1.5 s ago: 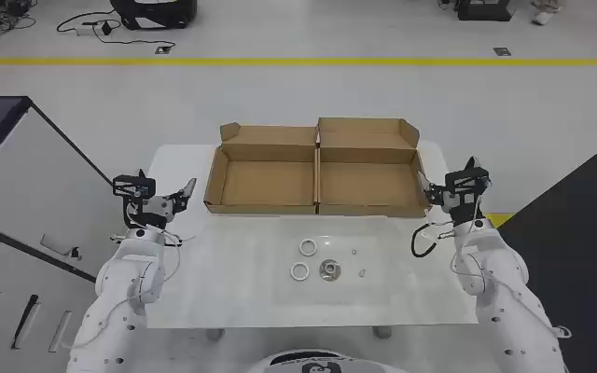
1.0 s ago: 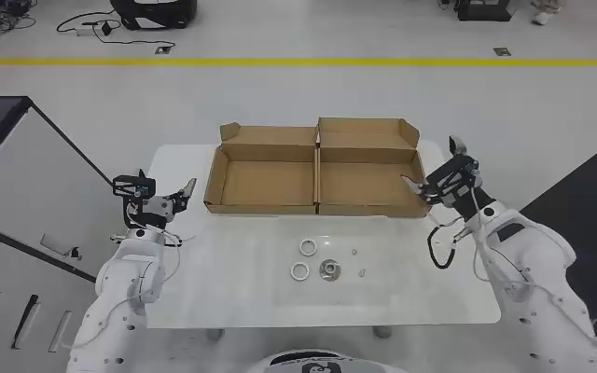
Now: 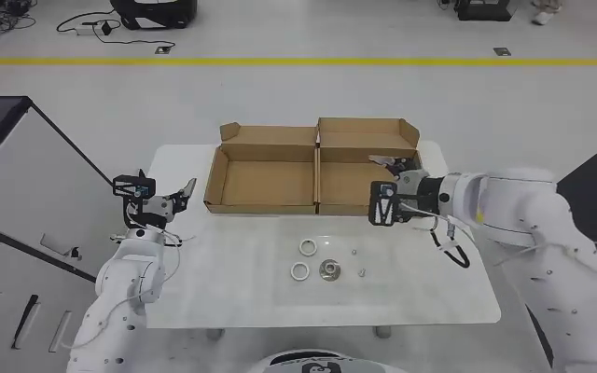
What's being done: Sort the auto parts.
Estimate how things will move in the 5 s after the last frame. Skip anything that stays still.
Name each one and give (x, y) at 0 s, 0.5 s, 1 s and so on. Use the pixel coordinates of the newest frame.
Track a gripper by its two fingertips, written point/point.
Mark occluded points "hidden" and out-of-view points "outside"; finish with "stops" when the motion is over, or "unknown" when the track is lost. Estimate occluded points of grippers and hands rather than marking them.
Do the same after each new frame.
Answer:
robot's right gripper: (369, 220)/(375, 152) (372, 233)/(362, 168) (378, 250)/(355, 189) (375, 253)/(348, 194) (367, 268)/(344, 211) (371, 271)/(352, 216) (372, 274)/(358, 221) (370, 277)/(360, 238) (371, 279)/(364, 252) stops

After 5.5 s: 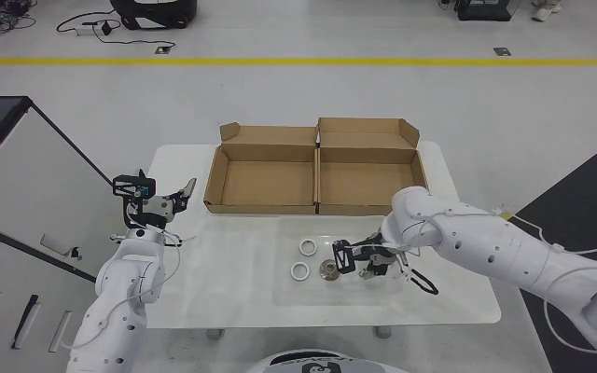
small silver bolt: (362, 273) (362, 273) (361, 272) (358, 267) hidden (355, 236) (344, 230) (329, 223) (324, 208) (328, 205) (333, 205)
robot's right gripper: (367, 279)/(361, 255) (366, 277)/(360, 254) (362, 270)/(362, 267) (361, 261)/(360, 261) (350, 251)/(350, 251) (359, 231)/(358, 230) (347, 225)/(347, 225) (330, 220)/(330, 219) (328, 204)/(328, 204) (332, 200)/(332, 200) (332, 200)/(332, 200)

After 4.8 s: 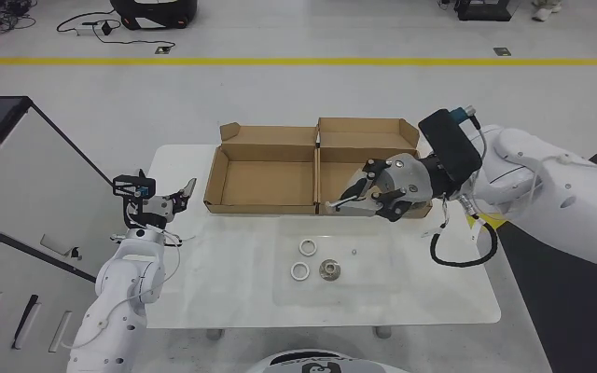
small silver bolt: (329, 204) (338, 205) (382, 225) (378, 227) (390, 226) (416, 214) (380, 202) (332, 198) (323, 196) (365, 192) (391, 186)
robot's right gripper: (332, 200)/(332, 200) (338, 201)/(338, 200) (375, 219)/(374, 218) (374, 219)/(373, 218) (354, 213)/(353, 212) (424, 203)/(423, 201) (371, 187)/(370, 186) (314, 191)/(314, 190) (317, 192)/(316, 191) (366, 186)/(365, 184) (382, 181)/(381, 180)

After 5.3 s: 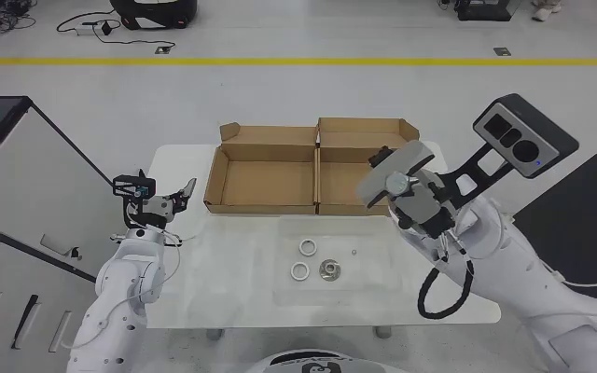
small silver bolt: (397, 184) (403, 163) (409, 143) (433, 106) (403, 110) (377, 120) (374, 137) (379, 160) (386, 176) (392, 186) (393, 190)
robot's right gripper: (386, 178)/(384, 177) (385, 178)/(384, 177) (399, 142)/(398, 141) (428, 108)/(428, 107) (401, 116)/(401, 115) (374, 116)/(374, 116) (378, 140)/(378, 140) (383, 159)/(383, 158) (387, 172)/(387, 172) (395, 183)/(395, 183) (396, 185)/(396, 184)

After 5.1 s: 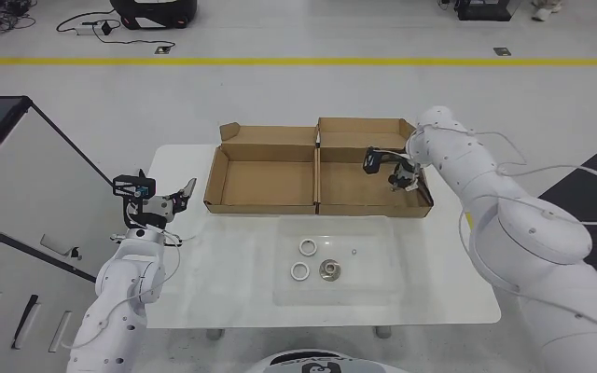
robot's right gripper: (396, 187)/(396, 186) (398, 192)/(398, 192) (397, 194)/(397, 194) (390, 201)/(396, 179) (378, 191)/(388, 152) (370, 178)/(378, 137) (372, 190)/(373, 143) (379, 218)/(375, 163) (380, 224)/(373, 168) (372, 237)/(368, 179) (357, 259)/(358, 199)

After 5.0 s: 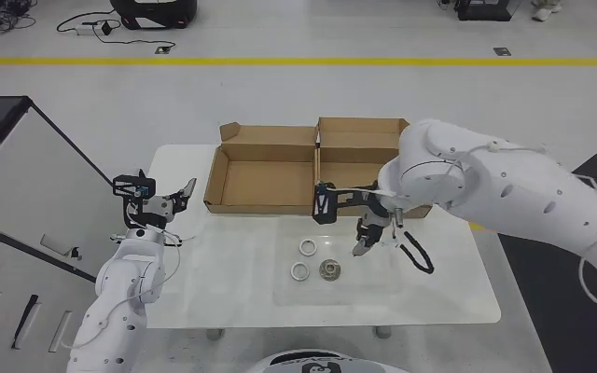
robot's right gripper: (357, 259)/(358, 199) (344, 273)/(352, 216) (343, 283)/(358, 227) (348, 290)/(367, 236) (353, 284)/(367, 247) (358, 272)/(368, 247) (359, 269)/(368, 248) (355, 270)/(364, 249) (355, 266)/(364, 246) (355, 264)/(362, 246) (353, 260)/(361, 244)

